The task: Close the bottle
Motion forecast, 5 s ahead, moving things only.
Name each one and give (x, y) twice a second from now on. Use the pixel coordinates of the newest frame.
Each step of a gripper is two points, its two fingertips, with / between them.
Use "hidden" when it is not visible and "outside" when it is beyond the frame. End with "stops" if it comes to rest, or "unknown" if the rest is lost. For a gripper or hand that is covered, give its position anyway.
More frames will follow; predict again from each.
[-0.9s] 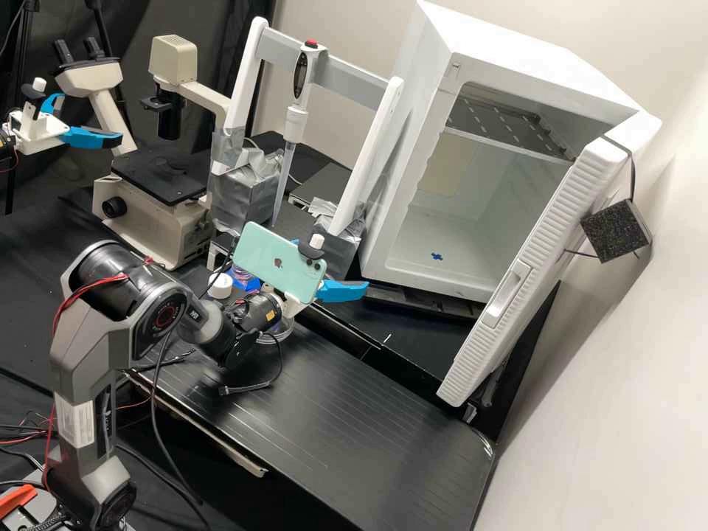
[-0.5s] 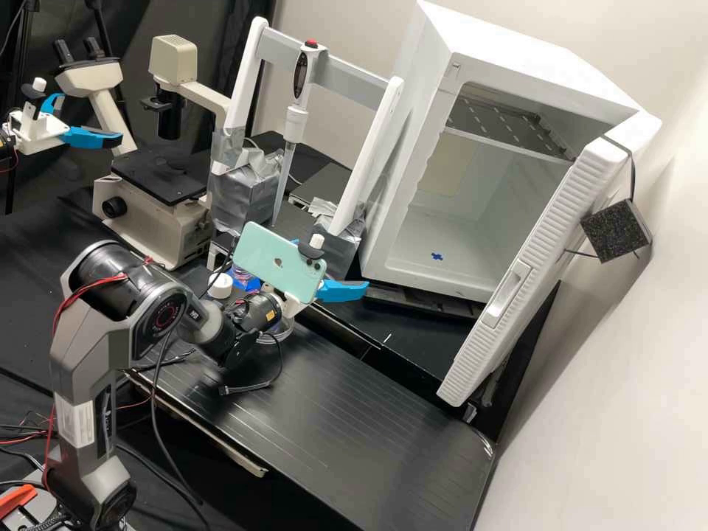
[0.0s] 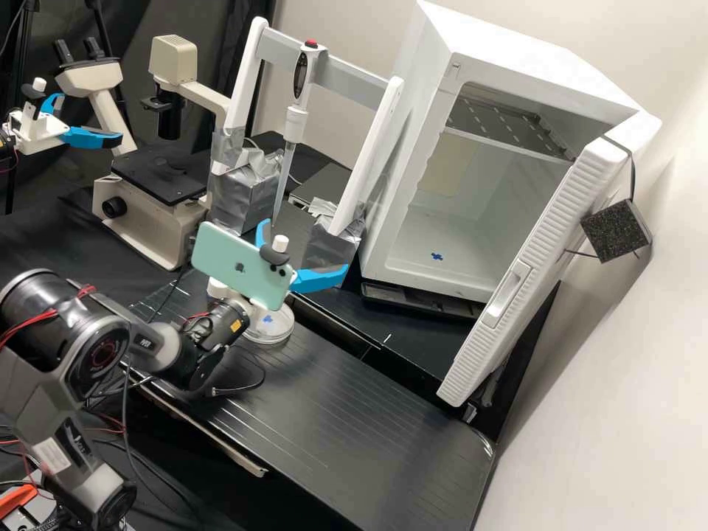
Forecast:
robot's right gripper: (342, 270)/(267, 224) (264, 260)/(174, 233) (261, 279)/(174, 255) (270, 284)/(185, 257) (247, 266)/(157, 243) (221, 269)/(204, 265) (232, 273)/(215, 267) (236, 274)/(219, 269) stops

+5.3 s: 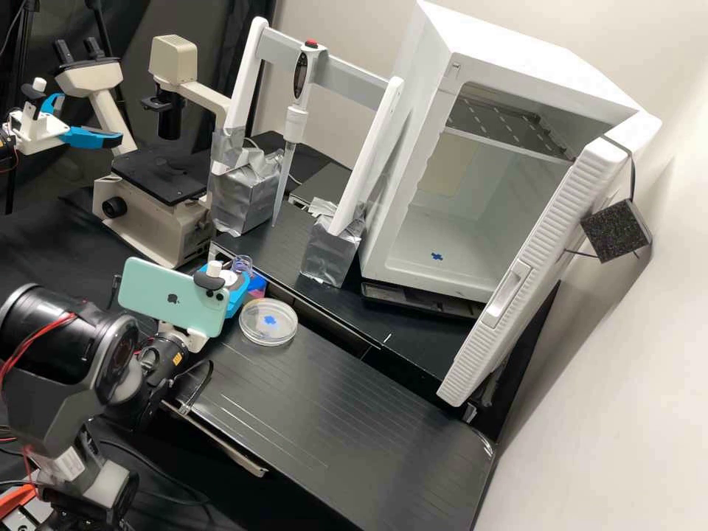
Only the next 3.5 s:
white bottle cap: (226, 280) (235, 254) (240, 250) (242, 254) (243, 256) stops
robot's right gripper: (240, 273)/(224, 267) (249, 242)/(232, 236) (255, 241)/(239, 235) (255, 247)/(239, 241) (257, 248)/(241, 242) (286, 267)/(206, 238) (288, 267)/(209, 236) (297, 271)/(215, 232)

